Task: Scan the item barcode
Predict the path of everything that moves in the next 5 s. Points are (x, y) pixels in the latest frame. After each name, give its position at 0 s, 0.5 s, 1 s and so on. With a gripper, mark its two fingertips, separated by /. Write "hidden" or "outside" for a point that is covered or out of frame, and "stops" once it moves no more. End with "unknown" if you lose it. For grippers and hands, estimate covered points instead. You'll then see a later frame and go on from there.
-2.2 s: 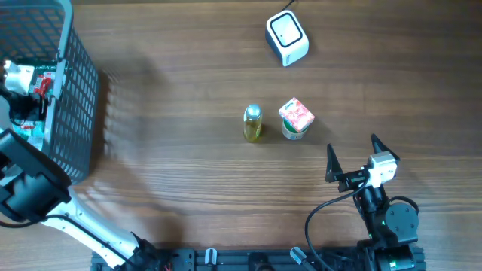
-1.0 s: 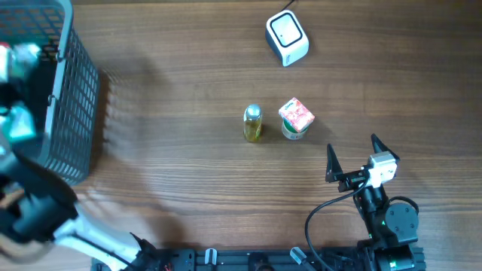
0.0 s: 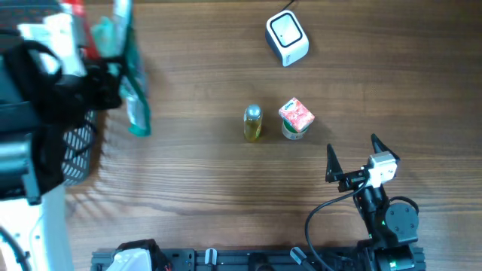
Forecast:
green and white pouch: (125, 65) (165, 99) (195, 126) (186, 126) (180, 126) (178, 127) (178, 129) (178, 129) (178, 129) (176, 129) (173, 130)
red stick packet: (81, 26) hidden hidden hidden hidden (220, 131) stops
robot's left gripper: (122, 66)/(124, 65) (181, 113)/(183, 113) (188, 127)/(190, 127) (181, 121)/(184, 121) (170, 125)/(195, 128) (170, 127)/(205, 131) (178, 125)/(185, 125) (174, 130)/(174, 130) (177, 126)/(177, 126) (178, 131)/(179, 131) (172, 133)/(186, 132)

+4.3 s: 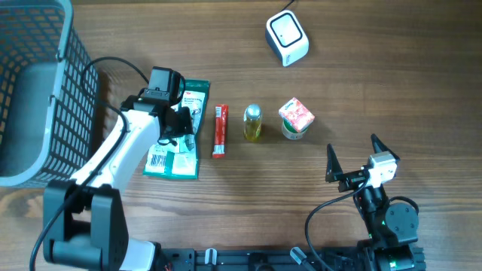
robot's left gripper: (177, 127)/(177, 127) (174, 133)/(185, 131) (165, 129)/(189, 126) (149, 98)/(188, 92) stops
robot's right gripper: (330, 145)/(371, 136) (330, 145)/(371, 136) (330, 145)/(371, 136) (330, 145)/(371, 136) (329, 145)/(368, 135) (339, 146)/(374, 135) (350, 101)/(395, 96) (331, 98)/(350, 99) (297, 116)/(315, 113) (287, 119)/(306, 114) (284, 117)/(301, 112)

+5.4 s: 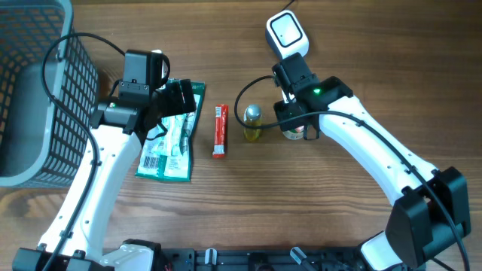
jar with green lid: (294, 124) (294, 124) (294, 124) (294, 124) (294, 124) (294, 124) (295, 124) (296, 124) (297, 124) (300, 123) (307, 121)
robot's right gripper: (285, 116)/(299, 111) (288, 117)/(296, 114) (292, 111)/(292, 111) (294, 99)/(298, 98) (280, 116)/(293, 111) (283, 120)/(295, 115) (284, 121)/(296, 116) (286, 122)/(297, 117) (291, 120)/(297, 117) (294, 117)/(300, 114) (303, 115)/(304, 114)

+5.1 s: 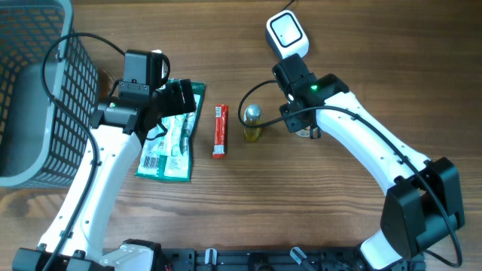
small pink box: hidden hidden (261, 150) (249, 162) (246, 173) (250, 175) (253, 174) (255, 173) (256, 172) stops
robot's right gripper: (303, 115)/(304, 114) (298, 103)/(300, 103) (273, 140)/(274, 139) (248, 161)/(249, 161) (247, 172)/(248, 173) (250, 174)/(251, 174) (254, 174)/(255, 174) (254, 172)/(257, 173) (254, 170)/(260, 172) (260, 165)/(266, 167) (258, 144)/(272, 145)

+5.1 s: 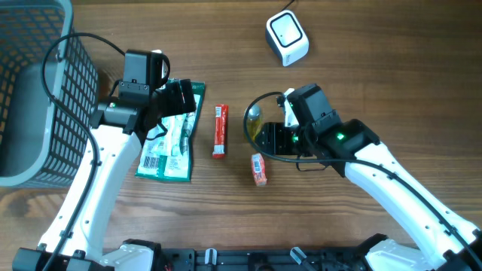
small pink box: (258, 170) (258, 170) hidden hidden hidden hidden hidden (247, 166) stops
robot's right gripper: (257, 140)/(279, 140) (241, 171)/(276, 161) (249, 173)/(266, 168) (252, 171)/(263, 168) (244, 165)/(252, 163) (237, 166)/(256, 164) (263, 132)/(286, 133) (302, 102)/(339, 115) (301, 109)/(337, 125) (300, 108)/(336, 123) (298, 112)/(333, 126)

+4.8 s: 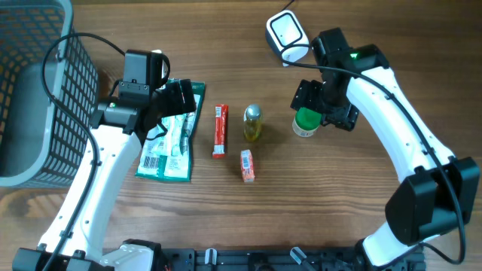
robot's right gripper: (299, 109)/(335, 124) (294, 112)/(329, 125) (294, 115)/(322, 120) (297, 117)/(320, 119) (294, 120)/(322, 117) (294, 119)/(322, 117) (288, 123)/(322, 121) (285, 123)/(318, 120) (291, 123)/(318, 122) (292, 127)/(317, 126) (294, 130)/(315, 130)

